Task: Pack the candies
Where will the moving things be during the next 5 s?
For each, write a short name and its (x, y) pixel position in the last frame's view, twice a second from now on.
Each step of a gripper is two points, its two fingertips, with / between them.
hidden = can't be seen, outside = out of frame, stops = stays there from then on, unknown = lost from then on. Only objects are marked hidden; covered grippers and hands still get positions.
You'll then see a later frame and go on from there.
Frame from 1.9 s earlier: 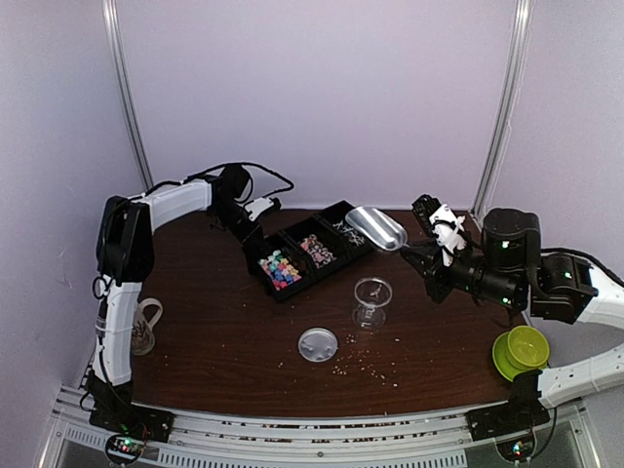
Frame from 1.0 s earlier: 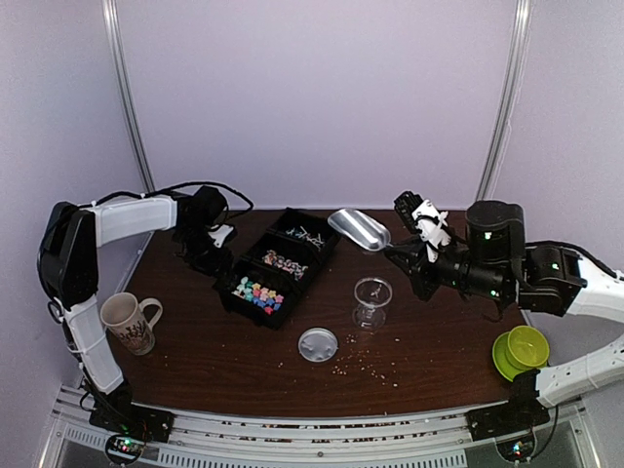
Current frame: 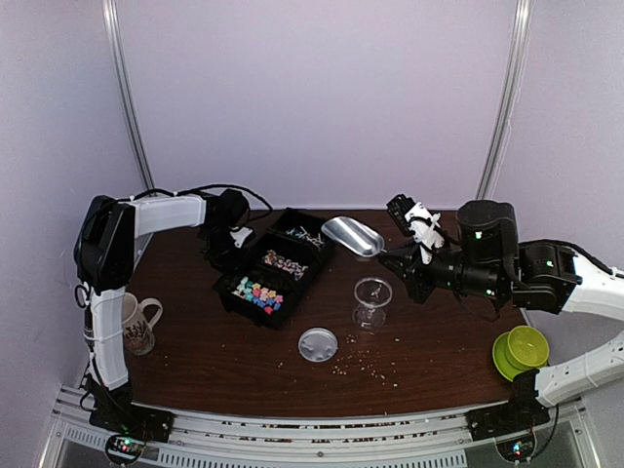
black three-compartment candy bin: (278, 266) (278, 266) (277, 268) (274, 276) (280, 260) (278, 261) (263, 261) (259, 274) stops
metal scoop: (362, 241) (361, 241) (360, 240) (357, 239) (353, 241) (343, 243) (319, 266) (297, 289) (282, 304) (268, 312) (255, 313)
colorful star candies: (258, 294) (259, 295) (260, 298) (259, 306) (275, 292) (277, 291) (249, 298) (239, 309) (238, 311) (238, 315) (236, 319)
robot's left gripper: (233, 276)/(242, 279) (231, 286)/(240, 288) (231, 291)/(234, 292) (228, 302)/(231, 303) (247, 303)/(249, 302) (252, 305)/(254, 304) (222, 296)/(224, 296) (213, 300)/(216, 301) (212, 299)/(215, 300) stops
robot's right gripper: (380, 257)/(382, 255) (380, 257)/(382, 255) (378, 258)/(380, 257) (378, 255)/(379, 254) (374, 253)/(376, 251) (363, 249)/(365, 247) (336, 270)/(338, 268) (310, 290)/(311, 288) (299, 306)/(300, 304) (292, 313)/(293, 311) (278, 314)/(279, 312)

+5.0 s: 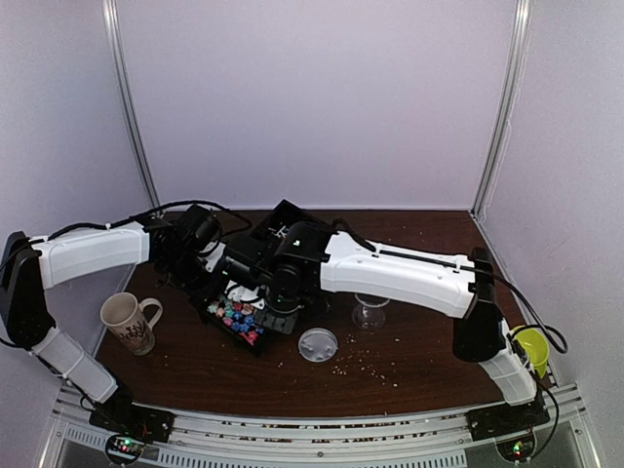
black three-compartment candy bin: (261, 276) (259, 279) (254, 268) (251, 256) (253, 254) (259, 261) (262, 266) (262, 267) (263, 270) (263, 271) (258, 273)
metal scoop: (254, 313) (242, 312) (231, 307) (227, 302) (228, 300) (235, 303) (243, 304) (248, 305) (254, 304) (264, 299) (295, 268)
colorful star candies: (236, 319) (230, 320) (220, 309) (217, 297) (219, 295) (227, 300) (233, 304) (236, 304) (241, 304) (249, 302) (268, 285)
robot's left gripper: (212, 295)/(215, 296) (208, 299)/(211, 300) (204, 293)/(207, 294) (199, 281)/(201, 283) (204, 281)/(207, 283) (207, 286)/(210, 287) (210, 289)/(213, 290) (209, 289)/(212, 290) (210, 293)/(212, 294) (208, 296)/(211, 297) (204, 294)/(207, 295)
robot's right gripper: (278, 314)/(278, 312) (262, 319)/(263, 317) (249, 316)/(250, 315) (247, 314)/(249, 312) (249, 308)/(250, 307) (254, 314)/(255, 313) (258, 315)/(260, 314) (264, 317)/(266, 316) (270, 319)/(272, 317) (280, 316)/(282, 315) (309, 284)/(311, 283)

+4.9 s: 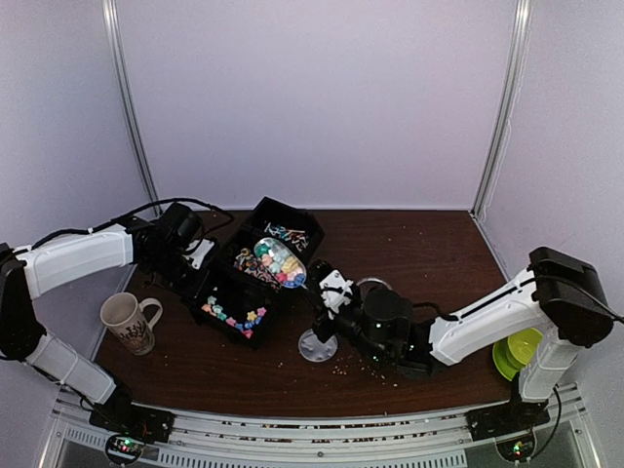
black three-compartment candy bin: (258, 273) (258, 271) (258, 271) (258, 271) (258, 271) (258, 271) (258, 271) (258, 271) (265, 273) (273, 278) (276, 286)
metal scoop: (287, 269) (354, 261) (397, 278) (401, 289) (399, 292) (396, 293) (394, 294) (393, 295) (364, 282) (333, 270) (316, 281)
colorful star candies: (262, 286) (303, 280) (329, 291) (330, 299) (329, 301) (326, 304) (319, 308) (315, 315) (318, 316) (324, 316) (324, 316)
robot's left gripper: (204, 294)/(207, 295) (204, 293)/(207, 294) (204, 293)/(207, 294) (204, 293)/(207, 294) (204, 293)/(207, 294) (204, 293)/(207, 294) (204, 293)/(207, 294) (204, 293)/(207, 294) (205, 294)/(208, 295) (227, 309)/(230, 309) (243, 316)/(245, 315)
robot's right gripper: (301, 289)/(303, 287) (365, 272)/(367, 271) (408, 295)/(410, 294) (414, 302)/(416, 301) (412, 305)/(414, 303) (412, 305)/(413, 304) (410, 303)/(412, 301) (412, 301)/(414, 300) (398, 289)/(400, 287) (351, 275)/(353, 274) (330, 281)/(331, 278)

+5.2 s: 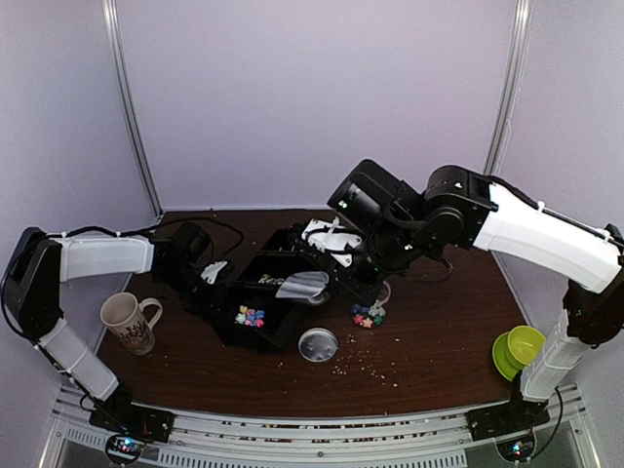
black three-compartment candy bin: (274, 288) (269, 297) (264, 297) (260, 293) (255, 287) (250, 290) (251, 275) (255, 274) (257, 278) stops
metal scoop: (311, 287) (296, 315) (277, 324) (251, 322) (235, 311) (227, 311) (231, 306) (236, 307) (241, 308) (253, 305) (256, 306)
colorful star candies: (322, 316) (316, 319) (315, 318) (314, 319) (311, 314) (309, 317) (310, 310) (313, 312) (315, 312) (319, 311) (320, 312)
robot's left gripper: (230, 318)/(233, 318) (221, 317)/(224, 318) (218, 313)/(221, 314) (215, 308)/(217, 309) (207, 302)/(210, 304) (200, 307)/(203, 309) (201, 294)/(204, 296) (204, 294)/(207, 295) (205, 297)/(208, 298) (211, 297)/(213, 298) (211, 301)/(214, 301)
robot's right gripper: (331, 289)/(332, 287) (315, 316)/(316, 313) (293, 326)/(294, 324) (271, 329)/(272, 327) (257, 313)/(259, 311) (244, 320)/(246, 318) (243, 316)/(244, 314) (248, 318)/(250, 316) (257, 320)/(258, 318) (270, 319)/(271, 317) (272, 318)/(274, 317)

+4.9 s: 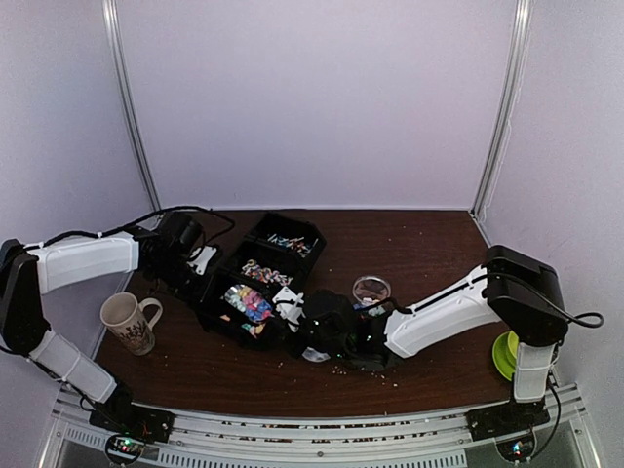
metal scoop: (255, 306) (260, 301) (291, 269) (343, 259) (374, 268) (392, 283) (397, 291) (401, 301) (399, 300) stops
colorful star candies: (320, 312) (322, 311) (332, 301) (348, 297) (359, 300) (365, 305) stops
robot's left gripper: (211, 300)/(214, 301) (206, 304)/(209, 304) (209, 304)/(212, 305) (214, 302)/(218, 303) (207, 292)/(230, 296) (192, 256)/(227, 257) (192, 233)/(226, 225) (197, 227)/(232, 216) (200, 224)/(235, 213) (190, 234)/(227, 227) (189, 250)/(224, 246)
robot's right gripper: (272, 319)/(273, 317) (276, 313)/(278, 311) (306, 284)/(308, 283) (364, 271)/(366, 270) (388, 280)/(390, 279) (403, 300)/(405, 299) (409, 304)/(411, 303) (410, 313)/(412, 312) (410, 314)/(412, 313) (412, 310)/(414, 309) (409, 305)/(411, 304)

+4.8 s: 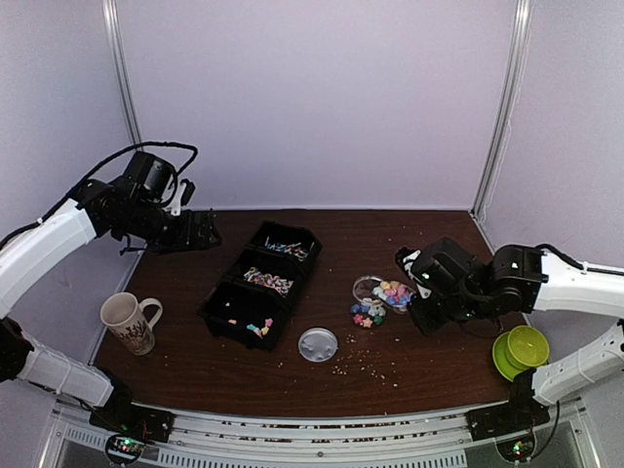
metal scoop: (399, 295) (397, 296) (395, 294) (389, 278) (381, 258) (381, 265) (382, 270) (380, 270) (378, 274) (376, 275) (373, 272)
robot's left gripper: (185, 247)/(221, 242) (194, 263)/(228, 261) (194, 265)/(227, 264) (193, 265)/(225, 262) (191, 269)/(223, 270) (199, 252)/(231, 254) (215, 257)/(242, 261) (221, 269)/(241, 273) (228, 275)/(241, 278) (236, 277)/(239, 278) (239, 279)/(241, 279)
robot's right gripper: (411, 308)/(413, 307) (407, 304)/(408, 303) (411, 299)/(413, 298) (410, 290)/(411, 288) (390, 265)/(391, 263) (388, 286)/(390, 285) (397, 284)/(398, 283) (394, 285)/(396, 283) (391, 288)/(393, 287) stops

